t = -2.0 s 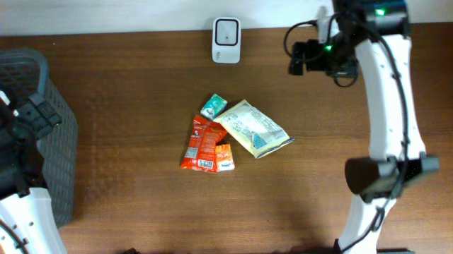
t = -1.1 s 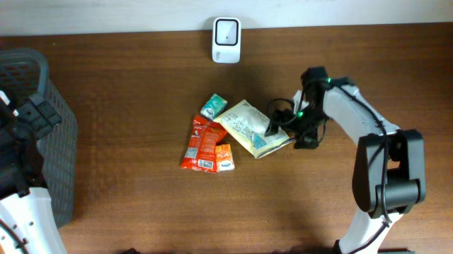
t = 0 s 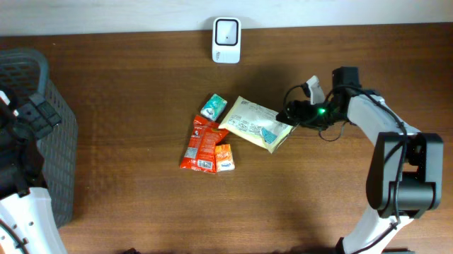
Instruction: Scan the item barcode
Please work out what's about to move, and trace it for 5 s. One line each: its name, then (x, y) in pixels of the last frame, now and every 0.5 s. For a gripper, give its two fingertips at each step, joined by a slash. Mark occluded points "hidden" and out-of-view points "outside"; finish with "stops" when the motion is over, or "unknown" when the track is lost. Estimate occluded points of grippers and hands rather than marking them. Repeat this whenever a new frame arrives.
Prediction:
pale yellow snack bag: (257, 125) (248, 119) (256, 129) (253, 134) (242, 101) (233, 64) hidden (253, 29) (251, 29) (246, 21) (251, 18)
right gripper: (277, 116)/(280, 120) (265, 127)/(270, 132) (272, 127)/(274, 130) (267, 127)/(269, 130) (261, 97)/(263, 99) (248, 58)/(251, 61) (255, 10)/(260, 11) (253, 23)/(257, 26) (249, 23)/(253, 26) (241, 14)/(246, 15) (245, 11)/(251, 13)

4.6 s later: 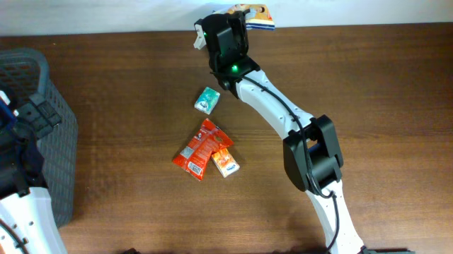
pale yellow snack bag: (245, 19) (252, 18) (260, 17) (278, 24) (331, 66) (345, 107) (347, 115) stops
right gripper: (239, 12)/(245, 13) (246, 11)/(252, 12) (253, 9)/(259, 11) (277, 19)/(282, 22) (352, 71)/(355, 78) (362, 107)/(368, 112) (357, 98)/(379, 113) (294, 111)/(313, 125) (216, 131)/(227, 139) (203, 139)/(208, 142) (209, 127)/(213, 130)

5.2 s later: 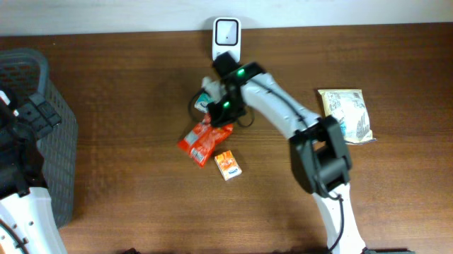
red snack packet: (205, 138) (219, 133) (234, 128) (242, 125) (242, 126) (241, 128) (246, 108) (246, 69) (240, 29) hidden hidden
right gripper: (212, 123)/(215, 126) (234, 117)/(238, 119) (256, 110)/(261, 113) (262, 109)/(280, 109) (247, 115)/(279, 115) (244, 121)/(259, 123) (253, 99)/(257, 102) (256, 62)/(259, 65) (250, 25)/(253, 30) outside outside

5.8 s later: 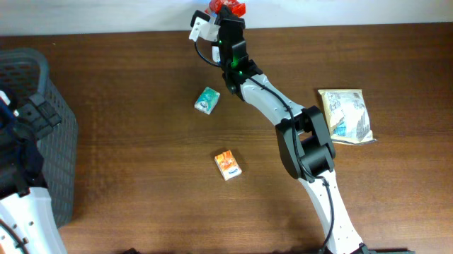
red snack packet: (227, 8) (226, 11) (237, 30) (305, 98) (325, 127) stops
teal tissue pack: (207, 100) (207, 100) (207, 100) (207, 100) (207, 100) (207, 100) (204, 103) (200, 107) (238, 67) (263, 33) (260, 35)
right gripper: (223, 7)/(227, 8) (222, 11)/(226, 12) (243, 30)/(247, 35) (313, 90)/(318, 92) (310, 88)/(337, 91) (242, 83)/(263, 93) (206, 95)/(211, 106) (202, 102)/(204, 108) (241, 63)/(243, 68) (266, 29)/(268, 34) (264, 32)/(266, 37)

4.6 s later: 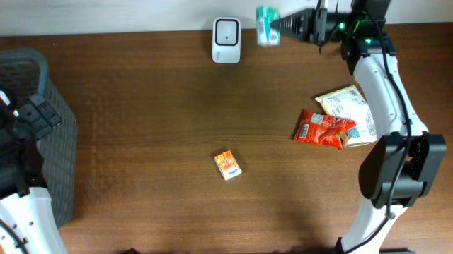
teal tissue pack: (268, 26) (258, 37) (251, 47) hidden (222, 16) hidden hidden hidden hidden (332, 124) (331, 123)
right gripper: (271, 23)/(273, 28) (262, 35)/(264, 40) (248, 36)/(252, 40) (224, 6)/(232, 6) (220, 16)/(229, 16) (226, 21)/(235, 21) (224, 23)/(233, 22) (230, 27)/(239, 27) (279, 59)/(287, 61) (325, 115)/(346, 119) (260, 133)/(287, 136)

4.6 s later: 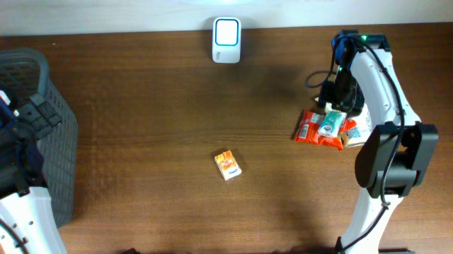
orange tissue pack: (228, 165) (228, 165) (228, 165) (230, 164) (218, 157) (196, 146) (212, 143) (225, 135) (236, 129) (234, 131) (240, 106)
right gripper: (321, 111)/(352, 117) (245, 139)/(270, 140) (212, 165)/(232, 156) (217, 172)/(233, 161) (212, 160)/(223, 156) (195, 141)/(200, 145) (210, 138)/(215, 142) (225, 125)/(230, 128) (236, 116)/(242, 120) (233, 125)/(238, 131) (242, 104)/(245, 108)

